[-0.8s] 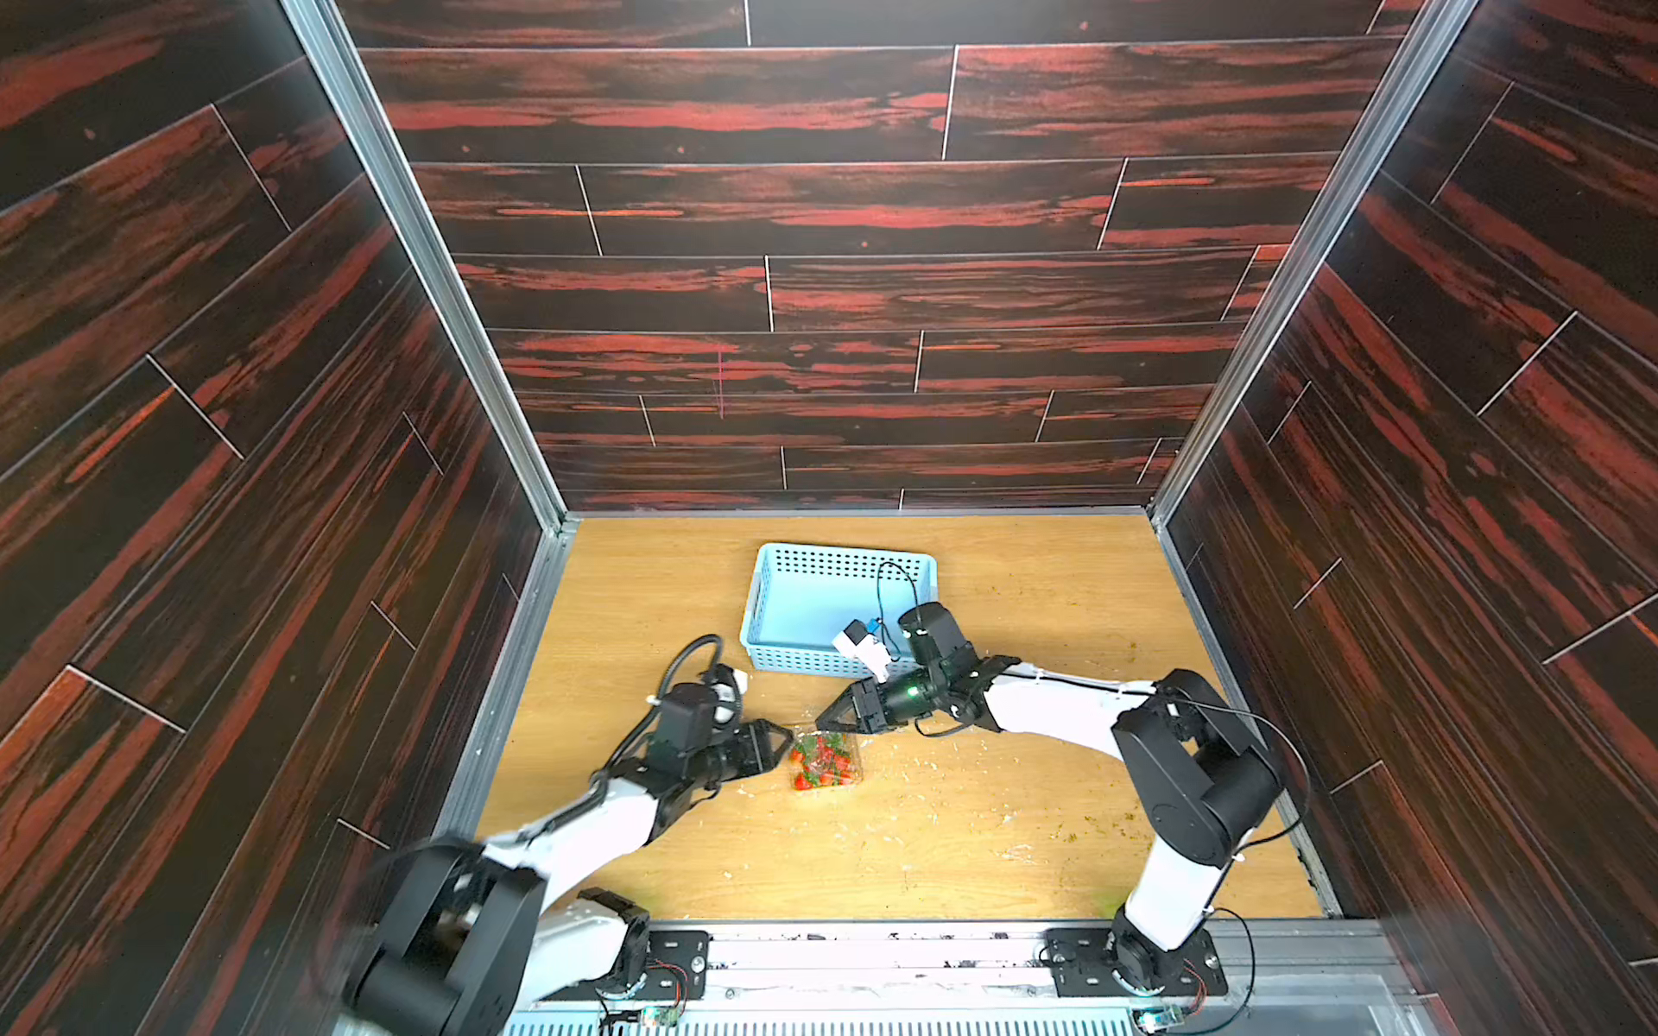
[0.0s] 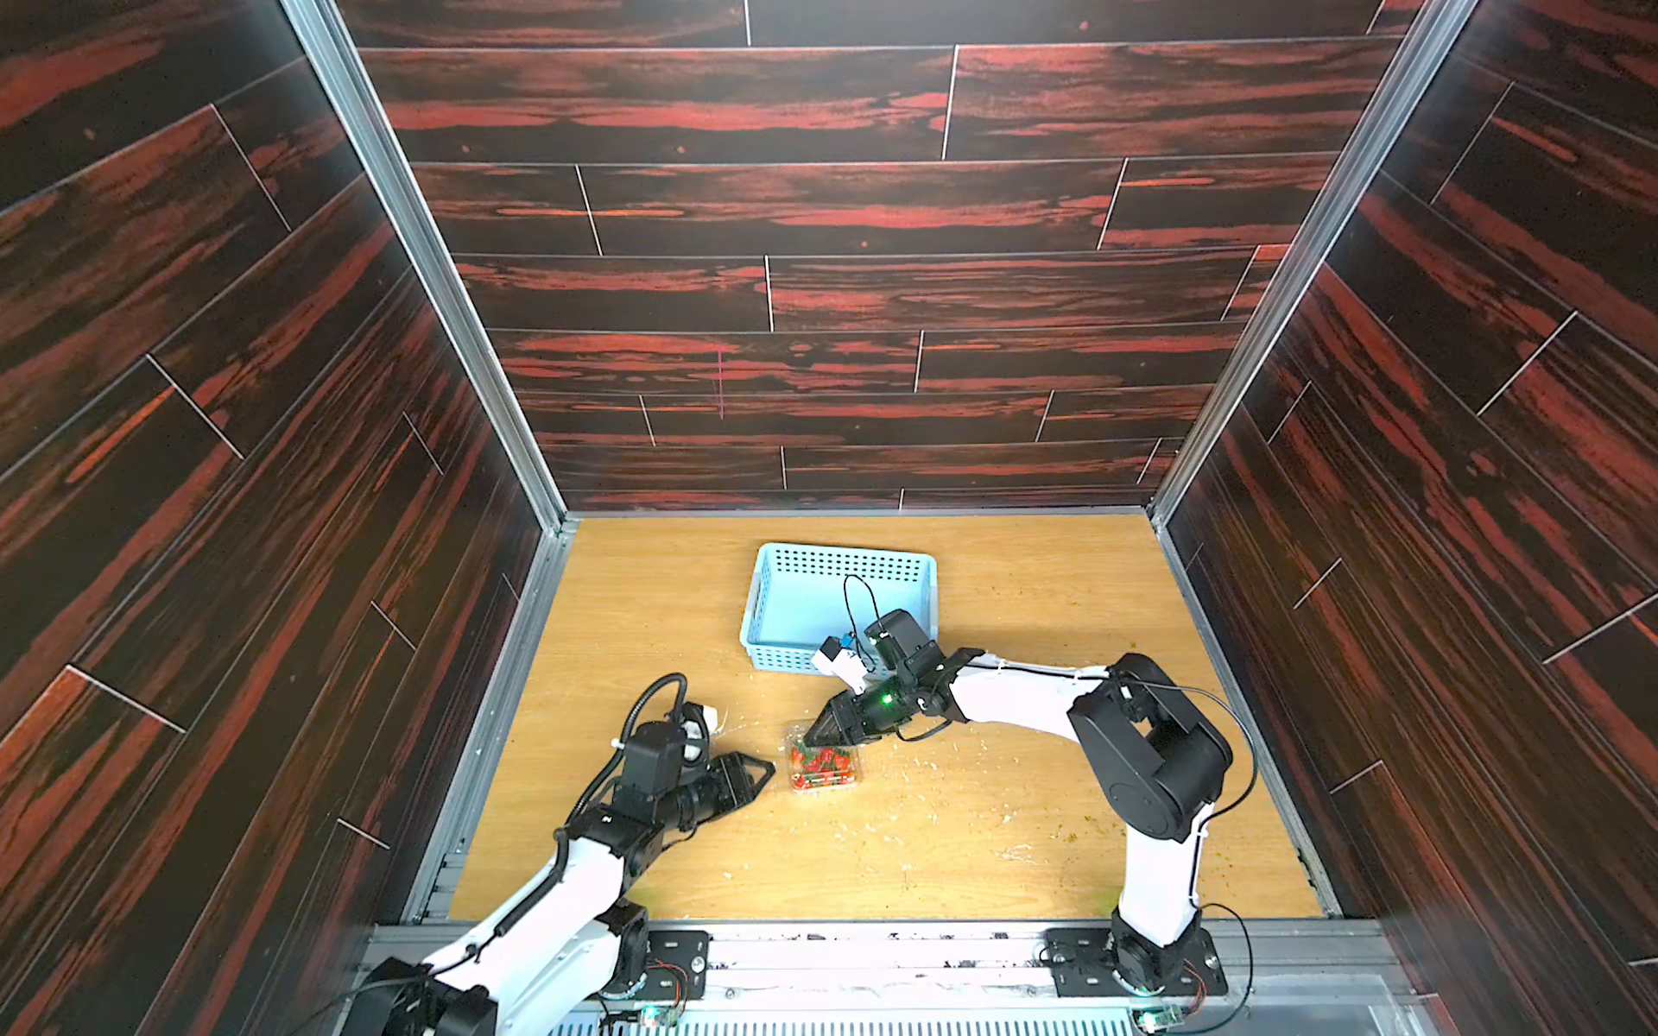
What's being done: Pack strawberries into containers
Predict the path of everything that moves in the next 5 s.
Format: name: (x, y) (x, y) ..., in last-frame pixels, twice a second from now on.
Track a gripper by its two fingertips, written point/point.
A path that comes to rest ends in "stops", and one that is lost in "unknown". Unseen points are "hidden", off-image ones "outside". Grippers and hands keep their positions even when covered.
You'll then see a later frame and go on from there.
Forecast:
clear clamshell of strawberries: (821, 759) (824, 755) (827, 751) (830, 748) (835, 741) (841, 737) (847, 734) stops
left gripper: (772, 764)/(772, 772) (781, 766)/(781, 774) (791, 768)/(791, 776) (799, 768)/(799, 776) (804, 762)/(804, 770) (809, 757)/(809, 765) (812, 754)/(812, 761) (813, 749)/(813, 757) (747, 703)/(751, 713) (630, 672)/(670, 691) (560, 694)/(647, 661)
right gripper: (813, 746)/(803, 738) (813, 747)/(803, 739) (813, 748)/(803, 740) (813, 749)/(803, 741) (813, 750)/(803, 742) (813, 751)/(803, 745) (814, 751)/(805, 745) (816, 751)/(808, 744) (855, 697)/(848, 688) (1007, 676)/(1011, 643) (1081, 680)/(1115, 660)

